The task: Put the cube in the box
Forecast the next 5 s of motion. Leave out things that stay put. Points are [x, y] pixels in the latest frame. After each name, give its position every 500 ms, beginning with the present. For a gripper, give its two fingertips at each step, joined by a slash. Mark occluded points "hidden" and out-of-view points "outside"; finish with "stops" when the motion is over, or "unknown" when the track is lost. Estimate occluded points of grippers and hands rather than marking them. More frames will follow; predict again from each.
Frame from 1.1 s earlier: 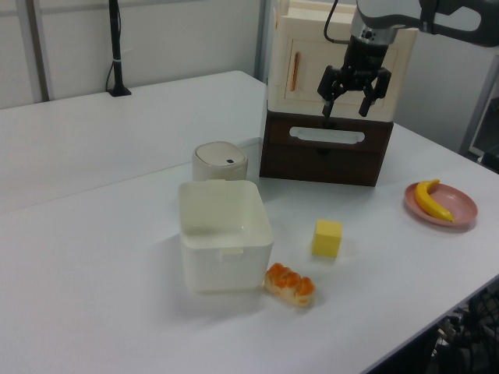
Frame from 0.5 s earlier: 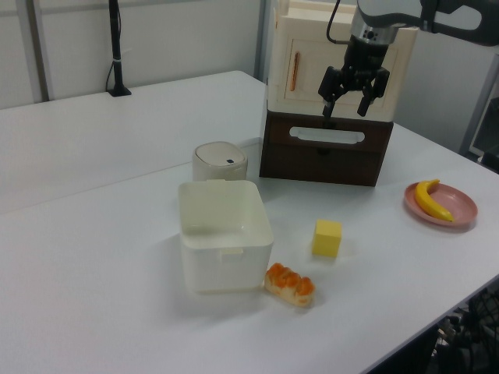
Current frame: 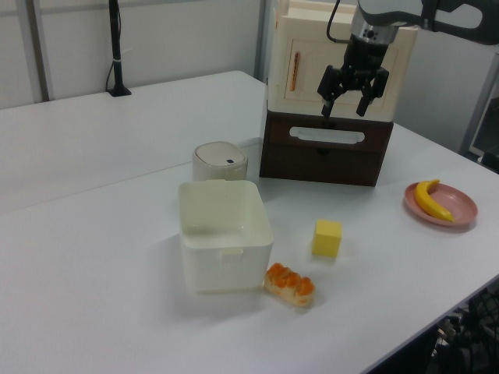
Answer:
yellow cube: [327, 238] [327, 238] [327, 238] [327, 238] [327, 238] [327, 238] [324, 238] [309, 201] [274, 176] [231, 213] [222, 238]
gripper: [359, 115]/[326, 116] [362, 118]/[329, 119] [376, 148]/[343, 149] [375, 185]/[341, 185] [370, 204]/[333, 199] [342, 232]/[307, 228] [335, 233]/[312, 232] [321, 200]/[300, 197] [284, 170]/[262, 165] [247, 186]/[217, 181] [258, 178]/[220, 172]

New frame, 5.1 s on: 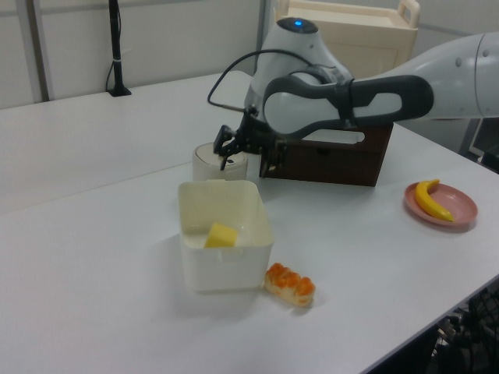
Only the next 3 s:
gripper: [263, 174]/[225, 167] [322, 135]/[287, 141] [342, 118]/[306, 122] [356, 114]/[319, 118] [354, 117]/[317, 120] [356, 120]/[321, 125] unknown

